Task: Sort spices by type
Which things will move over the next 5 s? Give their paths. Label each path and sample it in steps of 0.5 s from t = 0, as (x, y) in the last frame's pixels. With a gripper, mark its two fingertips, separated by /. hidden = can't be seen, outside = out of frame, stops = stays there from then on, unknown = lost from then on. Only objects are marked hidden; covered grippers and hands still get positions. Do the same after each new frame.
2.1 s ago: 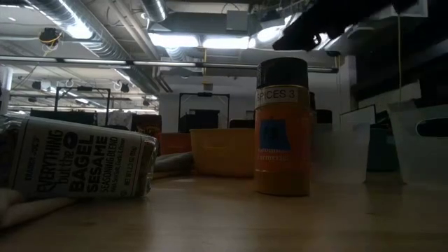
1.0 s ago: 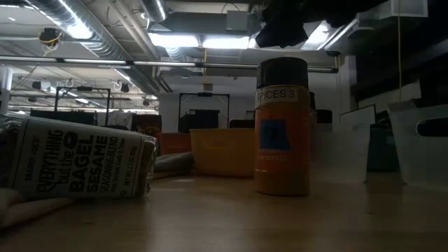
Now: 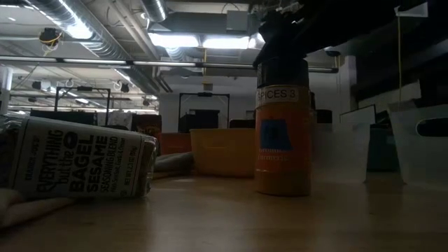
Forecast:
orange turmeric jar with black cap: (283, 127) (281, 127) (284, 127) (297, 85) (311, 43) (307, 10) (328, 20) (341, 29) (338, 63) (334, 114) (336, 138)
robot's right gripper: (290, 47)/(254, 66) (287, 57)/(255, 74) (292, 72)/(255, 90) (283, 74)/(255, 89) outside/(276, 17) outside outside/(310, 5) (342, 2)/(323, 14) (338, 44)/(321, 50) (327, 95)/(316, 95) (328, 119)/(320, 116)

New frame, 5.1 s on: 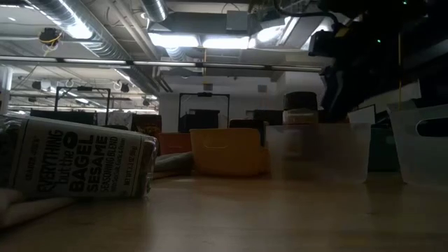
robot's left gripper: outside outside outside outside (144, 8)/outside (111, 32)/(105, 23) (112, 72)/(104, 66) (99, 125)/(84, 124) (102, 144)/(82, 144) (103, 151)/(85, 152) (106, 155)/(90, 156)
robot's right gripper: (328, 122)/(321, 119) (330, 125)/(322, 120) (336, 120)/(327, 114) (333, 114)/(323, 108) (325, 95)/(316, 91) (311, 69)/(304, 68) (316, 67)/(305, 69) (311, 63)/(301, 66) stops

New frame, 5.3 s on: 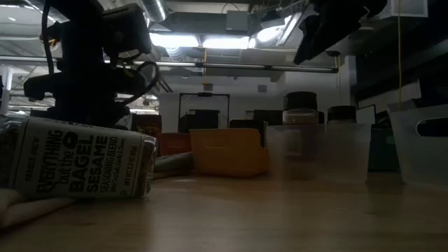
red-brown spice jar with black cap: hidden hidden hidden (209, 40) (216, 35) (221, 28) (225, 24) (228, 23) (231, 22) (234, 23) (237, 25)
robot's left gripper: (104, 159)/(90, 160) (143, 118)/(135, 109) (176, 76)/(173, 57) (186, 62)/(184, 38) (194, 53)/(201, 25) (213, 40)/(223, 12) (219, 30)/(228, 0) (220, 30)/outside (220, 30)/(228, 1) (219, 27)/outside (213, 28)/outside
robot's right gripper: (305, 57)/(296, 62) (283, 35)/(277, 44) (253, 22)/(241, 22) (232, 24)/(220, 15) (235, 22)/(224, 2) (236, 38)/(230, 12) (228, 32)/(225, 6) (228, 28)/(227, 12) (231, 30)/(230, 14) (232, 29)/(233, 15) (232, 29)/(233, 15)

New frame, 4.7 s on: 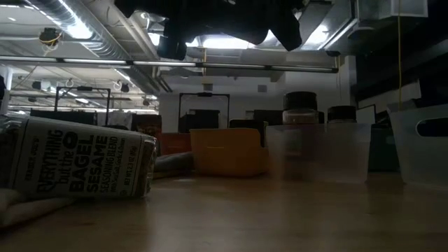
red-brown spice jar with black cap: (234, 23) (239, 26) (255, 29) (306, 42) (345, 36) (349, 67) (344, 76) (327, 49) (278, 29) (306, 48) (321, 68)
robot's left gripper: (216, 25)/outside (203, 29)/outside (195, 38)/(202, 8) (195, 32)/(200, 1) (197, 36)/(202, 6) (198, 36)/(203, 6) (198, 36)/(203, 6) (198, 36)/(203, 6) (199, 37)/(204, 8) (200, 41)/(206, 13) (201, 42)/(208, 14)
robot's right gripper: (232, 28)/(233, 14) (234, 31)/(235, 17) (245, 31)/(247, 19) (295, 42)/(299, 39) (346, 15)/(352, 20) (341, 62)/(349, 71) (334, 64)/(342, 73) (322, 38)/(329, 47) (271, 11)/(273, 21) (319, 33)/(319, 43) (312, 58)/(313, 67)

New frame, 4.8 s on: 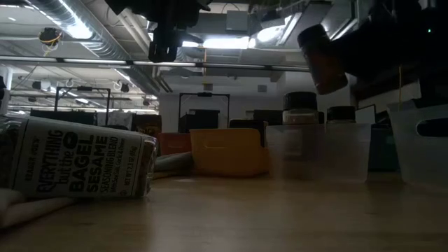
red-brown spice jar with black cap: (323, 59) (317, 82) (312, 104) (312, 104) (312, 104) (311, 106) (307, 111) (306, 113) (306, 113) (306, 122) (306, 131)
robot's left gripper: (201, 41)/(208, 14) (201, 40)/(207, 12) (207, 51)/(213, 27) (247, 86)/(257, 70) (267, 110)/(277, 99) (275, 102)/(284, 91) (276, 101)/(286, 90) (276, 102)/(285, 90) (276, 102)/(285, 91) (278, 100)/(287, 88) (262, 84)/(270, 71)
robot's right gripper: (319, 47)/(318, 57) (307, 79)/(309, 86) (305, 95)/(307, 100) (305, 96)/(308, 101) (305, 97)/(307, 101) (306, 100)/(308, 104) (299, 104)/(301, 108) (300, 107)/(302, 110) (300, 107)/(302, 111) (298, 105)/(302, 111) (299, 97)/(302, 104)

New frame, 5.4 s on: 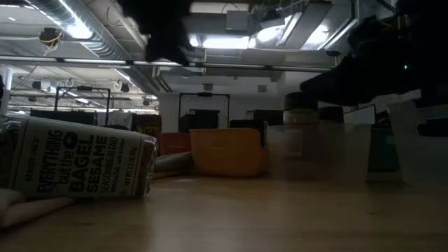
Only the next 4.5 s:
green herb jar: hidden hidden hidden hidden hidden hidden (87, 78) (148, 58) (209, 37) (245, 25)
robot's left gripper: (192, 65)/(195, 53) (90, 86)/(85, 77) (52, 107)/(35, 98) (32, 125)/outside (32, 157)/outside (34, 160)/(9, 158) (124, 98)/(115, 84) (228, 38)/(229, 20) (263, 26)/(266, 9) (264, 3)/outside
robot's right gripper: (299, 87)/(302, 94) (299, 86)/(302, 93) (299, 86)/(302, 93) (299, 86)/(302, 93) (299, 85)/(302, 92) (295, 78)/(298, 85) (282, 54)/(286, 63) (293, 30)/(293, 42) outside/(285, 17) outside/(267, 18)

